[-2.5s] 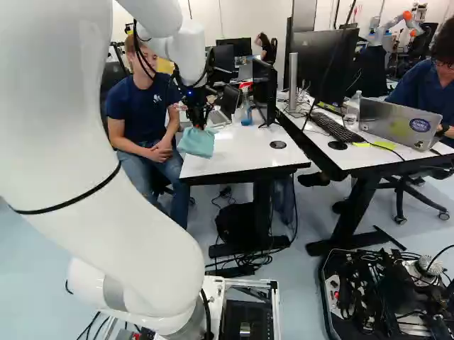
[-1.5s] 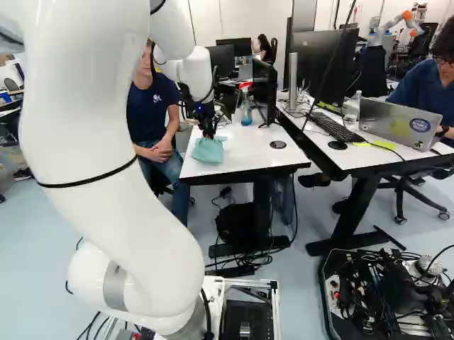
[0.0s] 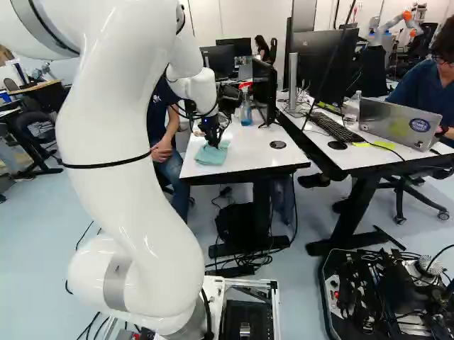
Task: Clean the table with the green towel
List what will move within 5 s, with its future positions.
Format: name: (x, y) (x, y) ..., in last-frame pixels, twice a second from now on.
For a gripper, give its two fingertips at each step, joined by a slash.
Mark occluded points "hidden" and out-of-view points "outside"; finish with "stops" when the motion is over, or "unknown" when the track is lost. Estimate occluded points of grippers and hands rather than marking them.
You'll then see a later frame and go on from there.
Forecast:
green towel: (212, 153) (210, 155) (210, 157) (219, 157) (219, 154) (215, 153) (207, 157) (207, 161) (214, 164) (222, 163) (224, 161)
robot's right gripper: (217, 150)/(218, 150) (209, 151)/(211, 151) (214, 154)/(216, 155) (224, 154)/(226, 154) (227, 149)/(229, 150) (217, 149)/(219, 149) (208, 152)/(210, 153) (210, 158)/(212, 158) (219, 159)/(221, 160) (230, 157)/(232, 158) (232, 155)/(234, 156)

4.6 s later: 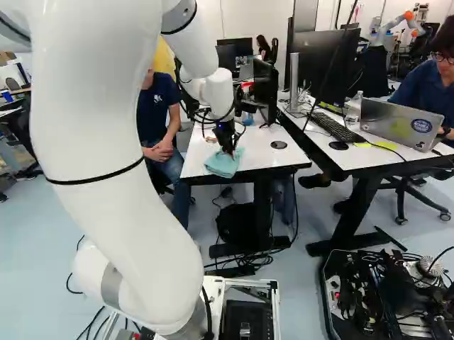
green towel: (224, 163) (224, 161) (221, 156) (214, 152) (205, 148) (194, 144) (185, 141) (176, 139) (173, 137) (179, 134) (185, 132)
robot's right gripper: (231, 157)/(233, 157) (231, 154)/(233, 154) (227, 147)/(229, 147) (220, 141)/(222, 142) (211, 138)/(213, 139) (202, 132)/(204, 133) (189, 131)/(192, 132) (181, 128)/(184, 129) (181, 125)/(183, 126) (182, 125)/(184, 126) (191, 122)/(193, 123)

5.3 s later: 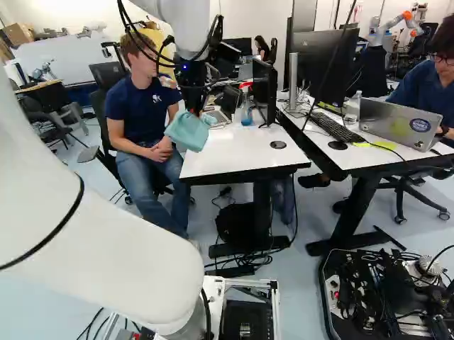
green towel: (189, 130) (202, 126) (217, 124) (234, 122) (251, 119) (263, 116) (266, 134) (267, 147) stops
robot's right gripper: (198, 119)/(201, 121) (211, 116)/(214, 117) (226, 113)/(228, 115) (243, 112)/(245, 114) (259, 109)/(261, 110) (272, 105)/(274, 106) (268, 101)/(281, 106) (261, 95)/(289, 106) (259, 96)/(287, 107) (254, 97)/(282, 108) (247, 99)/(276, 110)

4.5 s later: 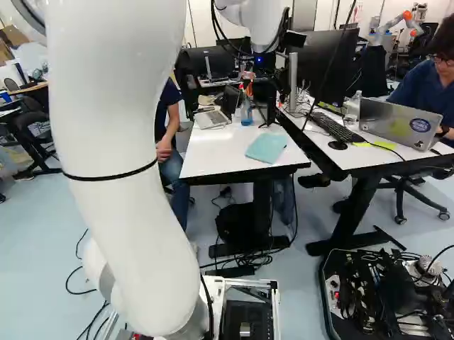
robot's right gripper: (254, 97)/(282, 108) (247, 99)/(276, 110) (242, 100)/(271, 111) (242, 102)/(271, 113) (240, 107)/(269, 116) (237, 113)/(266, 122) (232, 122)/(260, 129) (224, 132)/(252, 137) (214, 141)/(243, 144) (206, 148)/(236, 149) (200, 153)/(230, 153)

